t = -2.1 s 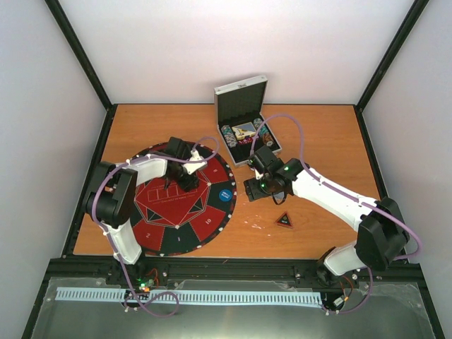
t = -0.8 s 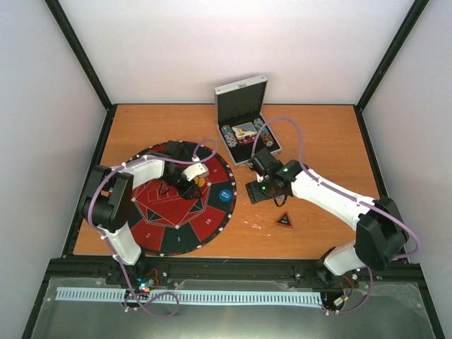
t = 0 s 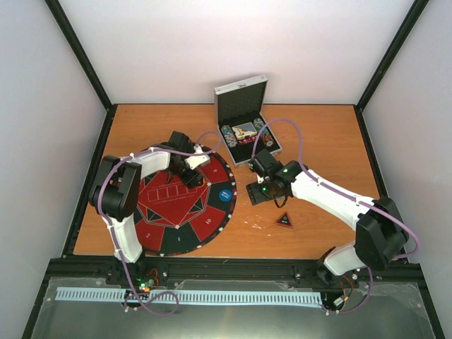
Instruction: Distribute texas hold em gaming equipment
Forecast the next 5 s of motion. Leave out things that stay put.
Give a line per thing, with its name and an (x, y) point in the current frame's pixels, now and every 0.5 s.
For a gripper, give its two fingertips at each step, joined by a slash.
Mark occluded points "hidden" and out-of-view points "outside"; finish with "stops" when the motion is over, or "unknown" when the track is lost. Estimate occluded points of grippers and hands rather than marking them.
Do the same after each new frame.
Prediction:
orange big blind button: (199, 182) hidden hidden hidden hidden hidden (184, 236) stops
robot's left gripper: (193, 173)/(203, 185) (195, 174)/(204, 186) (195, 173)/(204, 186) (197, 178)/(203, 187) (191, 196)/(196, 206) (184, 224)/(188, 234) (184, 231)/(185, 243) (191, 203)/(195, 227) (145, 129)/(168, 141) (132, 134)/(155, 139) (131, 127)/(155, 133)
robot's right gripper: (251, 196)/(269, 191) (251, 198)/(268, 192) (250, 199)/(268, 193) (250, 200)/(268, 194) (251, 200)/(268, 194) (250, 200)/(267, 194) (252, 200)/(270, 194) (252, 194)/(277, 187) (275, 160)/(302, 158) (266, 137)/(291, 138) (262, 138)/(286, 140)

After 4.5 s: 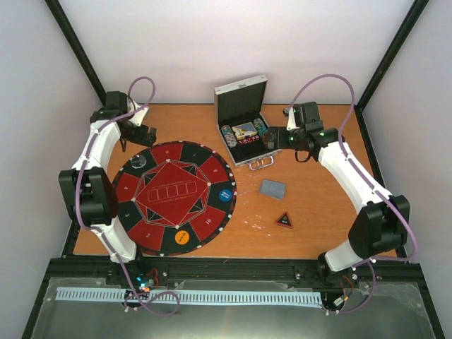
robot's right gripper: (266, 137)/(291, 138) (262, 138)/(286, 140) (246, 122)/(267, 119) (233, 133)/(247, 124) (230, 146)/(231, 126) (231, 149)/(228, 134) (233, 147)/(230, 136) (233, 148)/(230, 136) (235, 150)/(232, 139) (232, 152)/(228, 137) (232, 149)/(228, 136)

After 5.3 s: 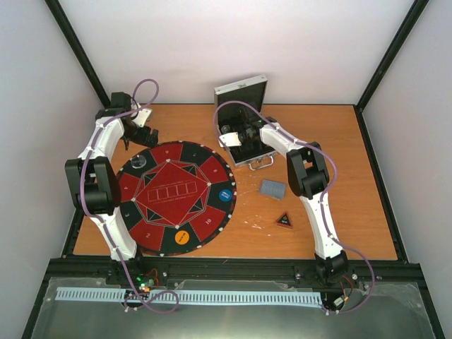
purple and white poker chips: hidden hidden hidden hidden hidden hidden hidden (205, 148) (202, 165) (205, 176) (206, 180)
robot's left gripper: (135, 136)/(157, 142) (135, 137)/(157, 143) (136, 139)/(158, 145) (137, 140)/(158, 146) (137, 140)/(158, 146) (138, 136)/(159, 143) (135, 124)/(157, 132) (145, 132)/(164, 142) (168, 142)/(180, 163) (189, 162)/(190, 192) (197, 163)/(198, 191)
robot's right gripper: (233, 151)/(229, 139) (232, 151)/(228, 136) (232, 151)/(228, 136) (233, 151)/(229, 138) (232, 148)/(229, 140) (232, 143)/(231, 134) (221, 113)/(225, 103) (199, 148)/(206, 146) (197, 165)/(203, 165) (199, 175)/(205, 175) (199, 176)/(204, 176)

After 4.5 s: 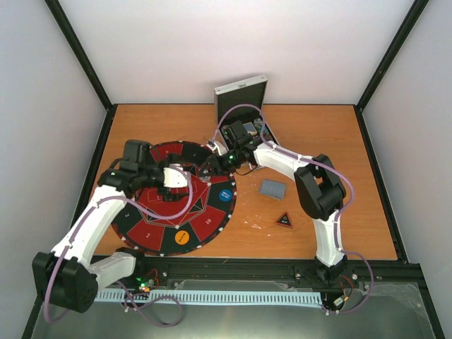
purple and white poker chips: (205, 177) (206, 180) (208, 184) (210, 188) (211, 187) stops
robot's left gripper: (190, 162)/(190, 192) (197, 163)/(198, 191) (198, 168)/(198, 195) (198, 172)/(199, 198) (204, 173)/(206, 197) (210, 172)/(211, 195) (215, 174)/(215, 192) (217, 176)/(216, 190) (217, 179)/(216, 189) stops
robot's right gripper: (199, 175)/(205, 175) (199, 176)/(204, 176) (205, 185)/(212, 185) (204, 187)/(210, 187) (205, 186)/(211, 185) (208, 183)/(214, 184) (209, 183)/(214, 184) (209, 183)/(215, 184) (209, 183)/(216, 183) (209, 182)/(220, 182) (217, 173)/(228, 172)

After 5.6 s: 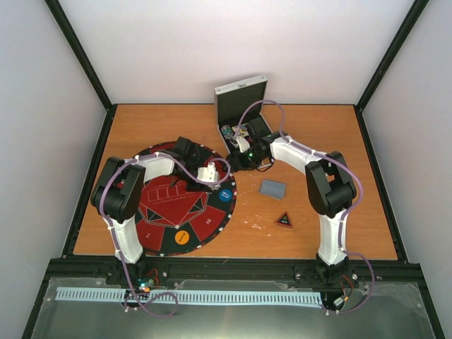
blue small blind button: (225, 195) (225, 195) (225, 195) (225, 195) (225, 195) (225, 195) (225, 195) (226, 195) (227, 195) (230, 196) (235, 197)
purple and white poker chips: (213, 186) (212, 187) (209, 187) (199, 188) (197, 189) (197, 189) (198, 189) (210, 189) (218, 191) (222, 193) (224, 195)
robot's left gripper: (214, 182)/(212, 191) (213, 183)/(211, 192) (213, 183)/(210, 195) (214, 168)/(213, 184) (177, 173)/(178, 182) (174, 180)/(174, 189) (181, 184)/(180, 192) (199, 179)/(197, 188) (209, 183)/(207, 191) (213, 184)/(211, 193) (218, 189)/(215, 197)
robot's right gripper: (222, 171)/(235, 169) (224, 171)/(236, 170) (224, 171)/(236, 170) (224, 171)/(236, 170) (214, 179)/(226, 176) (213, 184)/(225, 181) (213, 185)/(225, 181) (217, 185)/(228, 182) (215, 180)/(225, 178) (217, 183)/(226, 180) (221, 190)/(230, 187)

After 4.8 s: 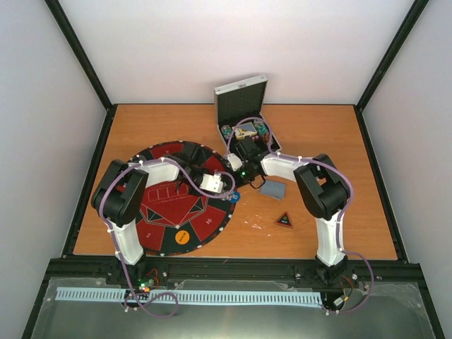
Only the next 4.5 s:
robot's left gripper: (217, 187)/(215, 196) (218, 193)/(216, 202) (218, 195)/(215, 205) (218, 189)/(216, 200) (204, 173)/(204, 184) (166, 151)/(173, 160) (156, 154)/(168, 163) (127, 132)/(150, 139) (127, 135)/(149, 140) (128, 136)/(150, 141)
robot's right gripper: (220, 188)/(228, 185) (222, 184)/(231, 181) (218, 179)/(224, 178) (221, 187)/(225, 185) (219, 182)/(225, 180) (216, 187)/(220, 185) (212, 184)/(220, 179) (218, 108)/(241, 87) (251, 111)/(274, 101) (252, 115)/(274, 120)

